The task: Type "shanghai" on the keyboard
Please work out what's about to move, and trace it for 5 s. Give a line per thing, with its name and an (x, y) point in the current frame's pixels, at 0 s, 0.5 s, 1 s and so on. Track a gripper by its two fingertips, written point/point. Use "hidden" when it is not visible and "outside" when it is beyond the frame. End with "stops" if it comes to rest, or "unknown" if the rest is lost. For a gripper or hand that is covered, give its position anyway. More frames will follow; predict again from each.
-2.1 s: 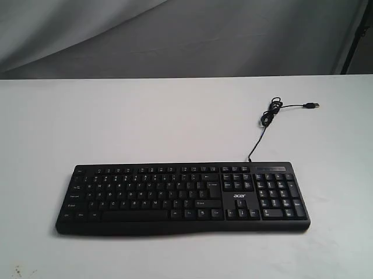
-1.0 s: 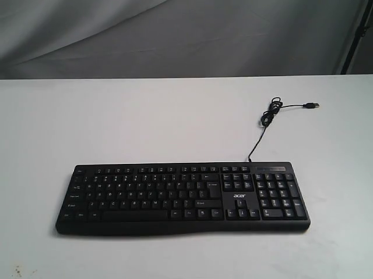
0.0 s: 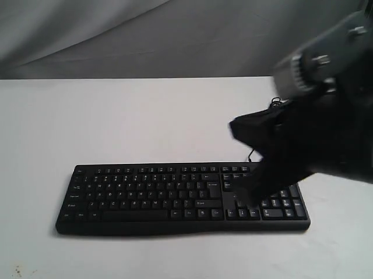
robot's right gripper: (230, 126)/(230, 126) (109, 188)/(109, 188) (85, 180)/(85, 180) (86, 187)/(86, 187) (97, 190)/(97, 190) (96, 192)/(96, 192) (96, 194)/(96, 194) (97, 192)/(97, 192) (138, 184)/(138, 184) (138, 187)/(138, 187) (137, 187)/(137, 187)

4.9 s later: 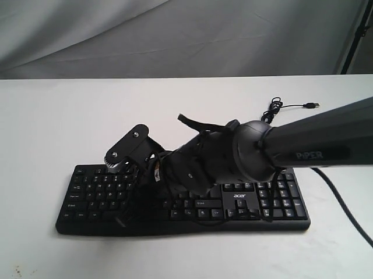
robot's right gripper: (138, 190)/(138, 190) (90, 178)/(90, 178) (84, 187)/(84, 187) (86, 193)/(86, 193) (85, 185)/(85, 185) (143, 193)/(143, 193) (141, 190)/(141, 190) (141, 191)/(141, 191) (141, 199)/(141, 199) (141, 200)/(141, 200) (127, 181)/(127, 181)

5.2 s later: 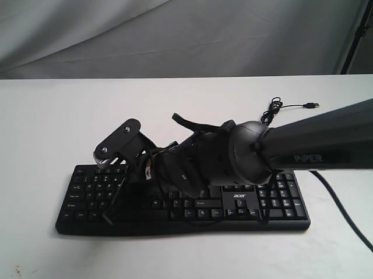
robot's right gripper: (127, 186)/(127, 186) (129, 190)/(129, 190) (129, 186)/(129, 186) (138, 188)/(138, 188) (139, 191)/(139, 191) (132, 179)/(132, 179) (81, 188)/(81, 188) (80, 189)/(80, 189) (85, 195)/(85, 195) (152, 174)/(152, 174) (158, 176)/(158, 176)

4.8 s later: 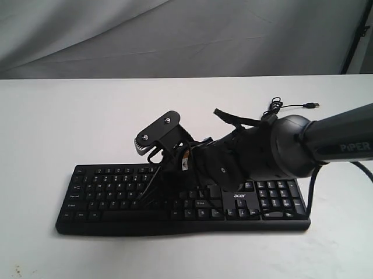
robot's right gripper: (158, 175)/(158, 175) (158, 179)/(158, 179) (163, 170)/(163, 170) (217, 221)/(217, 221) (262, 216)/(262, 216) outside outside outside outside stops

